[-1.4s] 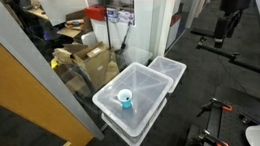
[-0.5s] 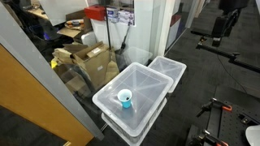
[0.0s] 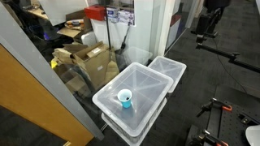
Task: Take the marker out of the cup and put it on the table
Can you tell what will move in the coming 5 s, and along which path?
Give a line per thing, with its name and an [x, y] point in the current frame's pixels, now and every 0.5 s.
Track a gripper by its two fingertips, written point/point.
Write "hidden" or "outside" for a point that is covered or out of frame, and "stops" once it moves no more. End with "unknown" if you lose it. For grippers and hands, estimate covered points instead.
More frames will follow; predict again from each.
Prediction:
gripper: [207, 33]/[198, 42] [191, 35]/[182, 44] [178, 40]/[169, 49] [165, 43]/[157, 52] [156, 47]/[148, 56] [154, 50]/[145, 60] [153, 50]/[145, 60] [146, 55]/[138, 64] [137, 65]/[129, 74] [134, 71]/[124, 79] [133, 73]/[122, 80]

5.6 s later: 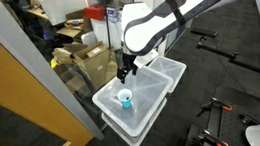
gripper: [133, 75]/[123, 83] [132, 80]/[122, 88] [130, 85]/[122, 91] [131, 87]/[123, 93] [130, 88]/[123, 93] [129, 89]/[122, 94] [130, 92]/[123, 97] [129, 93]/[123, 97] [128, 93]/[122, 97] stops

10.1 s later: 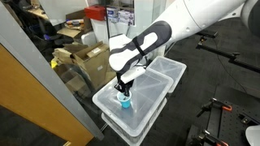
marker with black cap: [125, 97] [128, 97] [129, 95] [132, 89] [135, 81] [140, 77] [145, 74] [148, 73] hidden [143, 84] [138, 82]
gripper: [127, 94]/[125, 95] [130, 94]/[128, 95] [131, 92]/[129, 94] [133, 87]/[131, 88] [137, 79]/[134, 80] [142, 75]/[140, 75] [147, 72]/[145, 72] [149, 72]/[147, 71] [148, 73]/[145, 73] [149, 74]/[140, 73] [147, 73]/[135, 71]

